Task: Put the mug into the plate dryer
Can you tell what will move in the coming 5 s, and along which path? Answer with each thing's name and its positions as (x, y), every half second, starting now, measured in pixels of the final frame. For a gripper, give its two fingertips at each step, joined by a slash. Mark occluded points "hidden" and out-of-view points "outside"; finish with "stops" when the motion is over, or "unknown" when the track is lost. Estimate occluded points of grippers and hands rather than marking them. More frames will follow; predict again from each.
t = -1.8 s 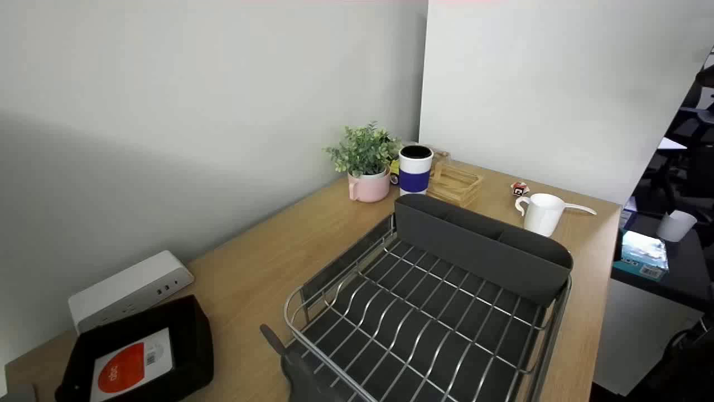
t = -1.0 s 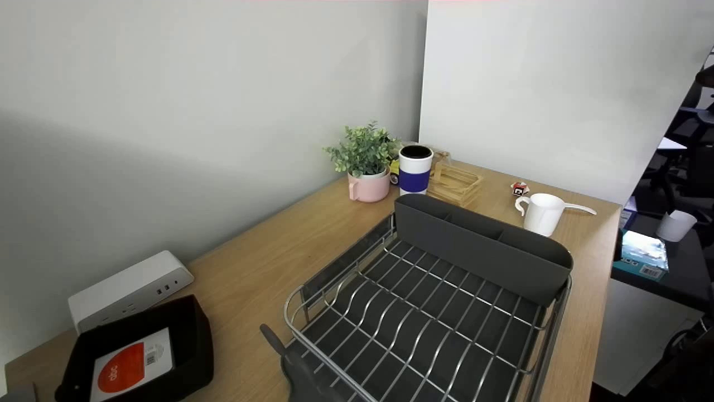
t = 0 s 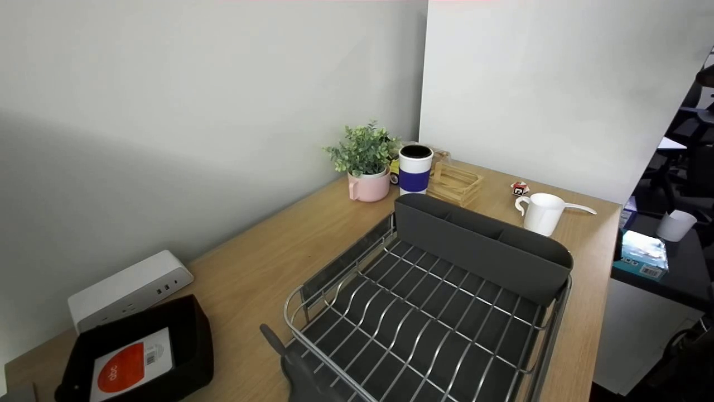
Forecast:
gripper: outside outside (712, 48)/(713, 60) (679, 55)/(679, 70) (654, 70)/(652, 85) (654, 69)/(652, 84) (624, 82)/(621, 98) (584, 108)/(588, 121) (584, 120)/(597, 129) (577, 120)/(589, 130) (524, 159)/(531, 170)

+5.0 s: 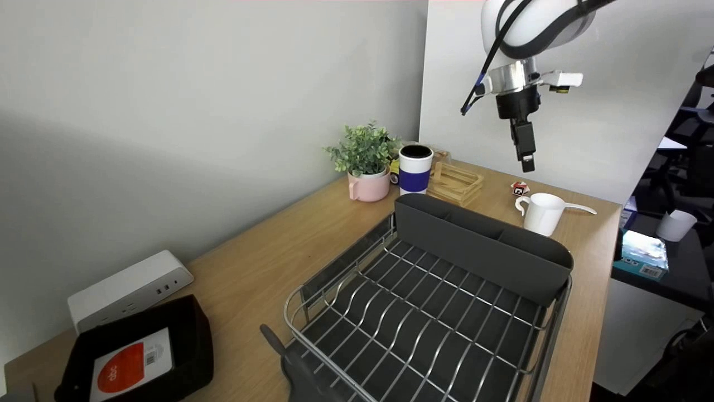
gripper: (524, 159)/(531, 170) (518, 187)/(523, 198) (520, 192)/(524, 202) (515, 198)/(520, 212) (526, 196)/(532, 212) (540, 193)/(547, 210) (548, 192)/(553, 208) (549, 198)/(554, 213) (543, 208)/(546, 224) (537, 214)/(538, 227) (536, 213)/(536, 227)

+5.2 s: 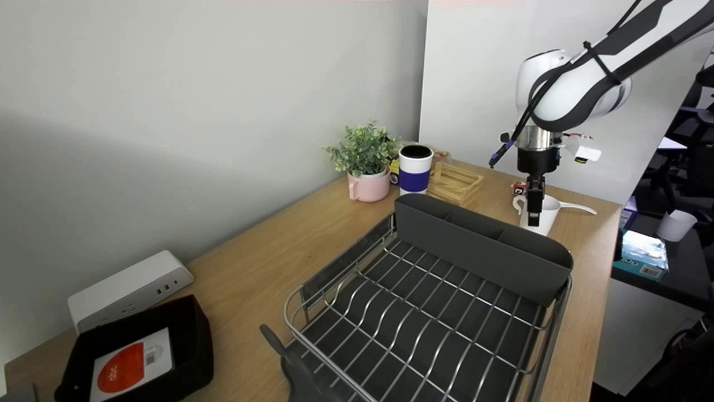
white mug: (538, 214) (530, 213) (528, 212) (527, 212) (530, 209) (537, 200) (546, 193) (555, 186) (555, 184) (562, 178) (579, 167)
gripper: (534, 215)/(535, 226) (531, 219)/(532, 221) (531, 220)/(531, 220) (529, 220)/(529, 220) (532, 217)/(532, 217) (543, 204)/(544, 204) (560, 192)/(560, 193) (567, 191)/(567, 191) (566, 191)/(567, 192) (565, 183)/(565, 184) (579, 169)/(579, 170)

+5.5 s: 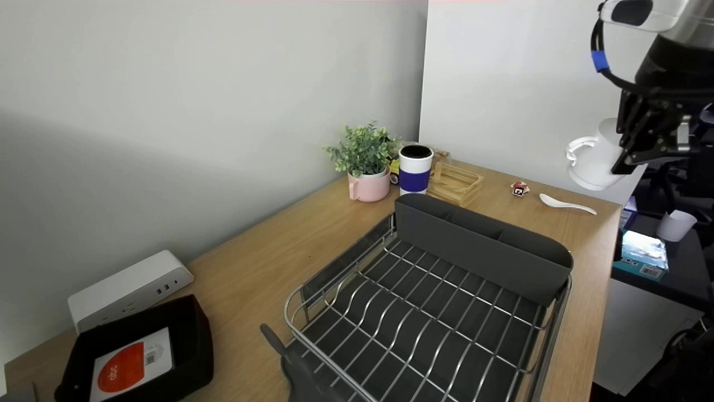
white mug: (598, 155) (612, 155) (602, 145) (597, 147) (569, 153) (527, 169) (491, 187) (479, 200) (471, 210) (457, 225) (441, 242)
gripper: (617, 167)/(617, 169) (637, 169)/(637, 170) (629, 158)/(631, 159) (624, 159)/(625, 160) (595, 164)/(597, 166) (554, 180)/(555, 181) (514, 196)/(516, 197) (498, 213)/(499, 214) (494, 214)/(495, 215) (477, 232)/(478, 233) (455, 255)/(456, 255)

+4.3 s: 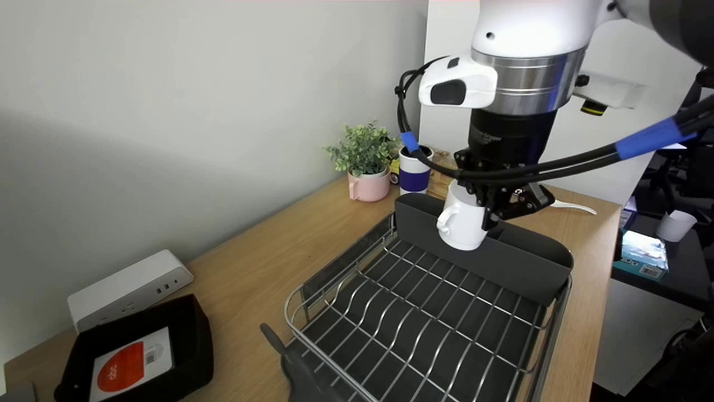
white mug: (464, 217) (448, 234) (432, 251) (421, 263) (419, 263) (417, 263) (413, 269) (407, 271) stops
gripper: (485, 223)/(486, 224) (465, 243)/(466, 244) (446, 264)/(447, 265) (438, 266)/(439, 267) (439, 262)/(440, 263) (432, 265)/(433, 266) (423, 268)/(433, 275) (406, 256)/(435, 281) (396, 246)/(438, 284) (403, 249)/(453, 293) (406, 250)/(457, 295)

